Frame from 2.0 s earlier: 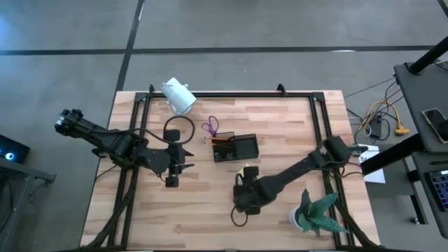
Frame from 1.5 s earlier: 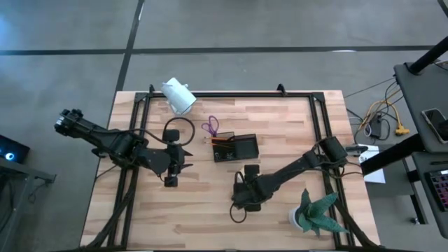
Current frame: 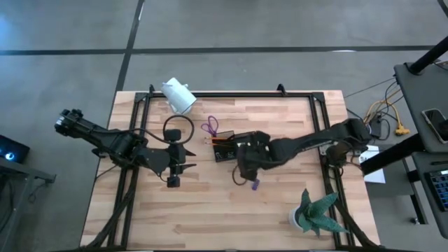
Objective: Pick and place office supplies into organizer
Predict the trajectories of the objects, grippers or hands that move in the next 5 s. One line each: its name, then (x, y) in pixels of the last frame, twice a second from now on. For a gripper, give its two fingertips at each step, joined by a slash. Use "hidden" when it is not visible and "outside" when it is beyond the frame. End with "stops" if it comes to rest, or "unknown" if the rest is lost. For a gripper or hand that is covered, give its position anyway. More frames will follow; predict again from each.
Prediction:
robot's right gripper: (247, 154)/(247, 154) (245, 147)/(245, 147) (244, 140)/(244, 140) (241, 151)/(241, 149) (246, 167)/(245, 159) (258, 189)/(254, 182) (259, 189)/(254, 183) (259, 188)/(254, 182) (257, 185)/(256, 182) (241, 175)/(240, 173) (226, 157)/(226, 154)

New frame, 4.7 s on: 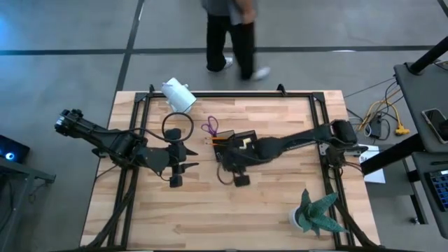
robot's left gripper: (198, 154)/(199, 162) (198, 154)/(199, 162) (198, 154)/(199, 162) (208, 157)/(207, 165) (198, 145)/(196, 151) (188, 140)/(185, 147) (183, 135)/(180, 141) (173, 134)/(171, 139) (177, 138)/(176, 143) (173, 150)/(171, 156) (177, 143)/(177, 148)
robot's right gripper: (229, 165)/(229, 163) (226, 155)/(226, 153) (239, 144)/(239, 142) (252, 162)/(253, 160) (282, 141)/(282, 139) (301, 145)/(300, 142) (309, 140)/(307, 138) (301, 147)/(300, 145) (304, 133)/(303, 131) (305, 140)/(304, 138) (298, 148)/(298, 145)

